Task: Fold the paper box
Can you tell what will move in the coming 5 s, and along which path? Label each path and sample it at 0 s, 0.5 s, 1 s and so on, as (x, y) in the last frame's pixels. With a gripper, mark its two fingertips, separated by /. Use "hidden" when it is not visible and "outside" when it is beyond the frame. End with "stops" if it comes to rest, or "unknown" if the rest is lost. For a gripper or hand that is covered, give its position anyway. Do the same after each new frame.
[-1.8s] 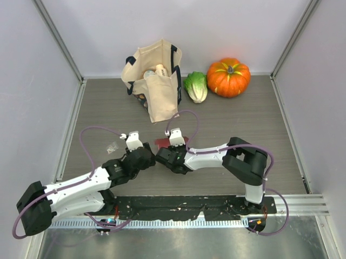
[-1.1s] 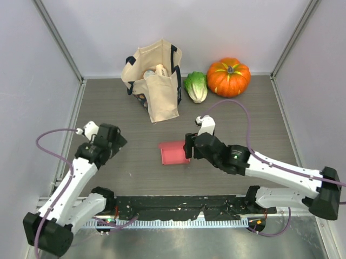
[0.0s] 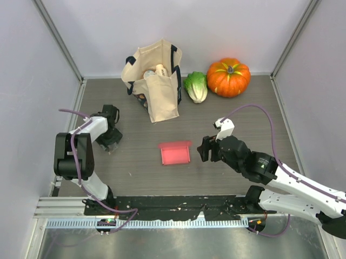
pink paper box: (175, 153) (175, 153) (175, 153) (175, 153) (175, 153) (175, 153) (174, 151) (173, 150) (173, 135) (173, 135) (170, 137)
small clear plastic bag: (112, 148) (112, 148) hidden hidden (178, 158) (178, 158) (177, 157) (177, 155) (176, 141) stops
robot's left gripper: (108, 150)/(116, 143) (114, 149)/(116, 148) (163, 157)/(164, 156) (166, 149)/(181, 149) (145, 148)/(162, 151) (157, 143)/(167, 147) (160, 142)/(164, 144) (159, 141)/(160, 142) (161, 126)/(161, 126) (160, 128)/(160, 128) (159, 131)/(159, 131)
robot's right gripper: (198, 148)/(212, 144) (198, 149)/(212, 144) (202, 144)/(215, 143) (200, 147)/(211, 146) (191, 146)/(198, 142) (189, 144)/(194, 139) (188, 143)/(190, 142) (187, 142)/(187, 141) (187, 128)/(187, 128) (185, 130)/(185, 130) (183, 130)/(184, 130)

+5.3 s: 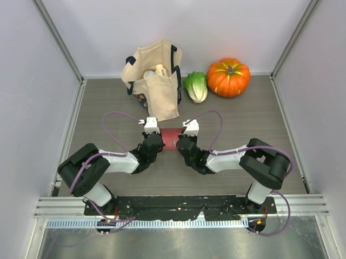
pink paper box: (171, 139) (170, 141) (173, 144) (174, 145) (175, 145) (175, 145) (173, 143) (173, 141) (177, 144) (183, 146) (184, 147)
robot's left gripper: (160, 132)/(160, 132) (160, 135)/(160, 135) (161, 138)/(161, 138) (161, 139)/(161, 139) (161, 140)/(161, 140) (161, 141)/(161, 141) (155, 146)/(165, 147) (156, 134)/(159, 134) (176, 146)/(177, 146) stops
robot's right gripper: (185, 133)/(185, 133) (185, 136)/(185, 136) (190, 146)/(190, 146) (187, 146)/(202, 145) (173, 135)/(180, 144) (172, 135)/(175, 141) (173, 138)/(174, 139) (177, 140)/(178, 143) (184, 142)/(191, 147) (184, 138)/(186, 138) (186, 138)/(192, 139)

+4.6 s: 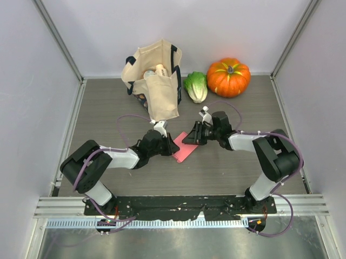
pink paper box: (184, 147) (184, 146) (180, 145) (179, 141) (181, 140) (181, 139) (169, 146) (164, 152) (166, 155) (175, 151) (177, 155)
robot's left gripper: (178, 147)/(179, 147) (176, 147)/(177, 147) (169, 145)/(175, 145) (155, 148)/(166, 141) (168, 143)/(174, 136) (172, 142)/(173, 139) (160, 147)/(161, 142) (156, 156)/(157, 151) (151, 161)/(156, 148) (142, 146)/(149, 143) (156, 142)/(161, 142)
robot's right gripper: (183, 141)/(185, 142) (186, 133)/(193, 133) (186, 139)/(189, 139) (190, 137)/(191, 138) (191, 137)/(192, 137) (191, 135)/(197, 137) (174, 150)/(183, 139) (168, 162)/(172, 149) (168, 158)/(170, 152) (176, 155)/(179, 150) (176, 157)/(179, 153)

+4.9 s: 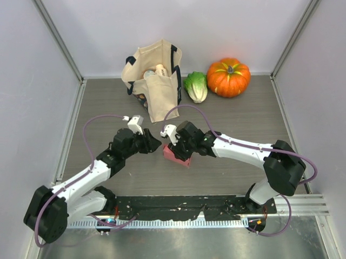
robot's left gripper: (155, 142)/(161, 142) (162, 143)/(167, 145) (165, 144)/(167, 145) (165, 144)/(167, 145) (165, 145)/(165, 145) stops
robot's right gripper: (176, 157)/(179, 153) (176, 157)/(179, 153) (176, 157)/(179, 153) (177, 157)/(179, 153) (177, 157)/(179, 153) (177, 157)/(179, 153) (177, 159)/(184, 151) (189, 154)/(197, 152) (191, 157)/(196, 156) (191, 157)/(192, 156) (190, 156)/(190, 156)

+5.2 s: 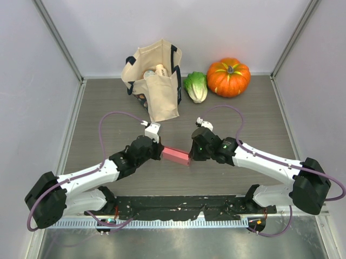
pink paper box: (176, 156) (175, 155) (175, 156) (175, 157) (176, 158) (176, 156) (176, 154) (177, 153) (177, 151) (177, 151) (180, 150)
robot's left gripper: (164, 147)/(164, 147) (164, 147)/(164, 147) (163, 148)/(163, 148) (163, 151)/(163, 151) (162, 151)/(162, 151) (162, 151)/(163, 151) (163, 152)/(163, 152) (156, 154)/(167, 156) (156, 143)/(163, 140) (162, 150)/(167, 146) (166, 151)/(168, 150)
robot's right gripper: (190, 156)/(190, 156) (190, 154)/(190, 154) (189, 154)/(190, 154) (183, 156)/(193, 156) (179, 153)/(191, 164) (181, 148)/(188, 160) (184, 150)/(188, 157) (184, 147)/(186, 151) (186, 145)/(188, 150) stops

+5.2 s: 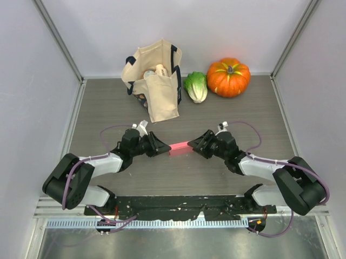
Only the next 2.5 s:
robot's left gripper: (168, 149)/(170, 148) (168, 149)/(170, 148) (169, 149)/(170, 148) (169, 148)/(170, 148) (169, 148)/(170, 147) (144, 146)/(152, 144)
robot's right gripper: (188, 144)/(193, 149) (195, 142)/(200, 144) (195, 145)/(197, 147) (195, 135)/(198, 137) (197, 143)/(198, 145) (211, 132)/(222, 136)

